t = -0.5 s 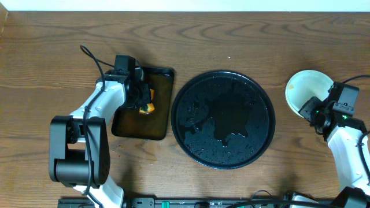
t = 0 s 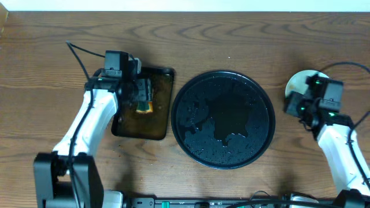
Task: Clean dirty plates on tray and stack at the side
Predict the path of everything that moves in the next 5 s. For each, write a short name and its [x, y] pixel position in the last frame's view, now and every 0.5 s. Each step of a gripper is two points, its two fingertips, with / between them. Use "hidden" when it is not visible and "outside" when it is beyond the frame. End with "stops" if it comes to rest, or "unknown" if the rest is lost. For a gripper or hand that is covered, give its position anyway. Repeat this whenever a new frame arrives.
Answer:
robot's left gripper: [133, 94]/[151, 91] [127, 120]/[147, 116] [115, 130]/[138, 126] [110, 132]/[134, 129] [110, 132]/[134, 129] [110, 132]/[134, 130] [110, 132]/[134, 130] [110, 132]/[134, 130] [110, 132]/[134, 130] [110, 139]/[133, 137] [112, 122]/[134, 121]
robot's right gripper: [286, 99]/[300, 104] [259, 112]/[287, 113] [270, 127]/[301, 127] [269, 135]/[300, 135] [270, 136]/[301, 137] [270, 124]/[303, 121] [263, 121]/[294, 115] stops

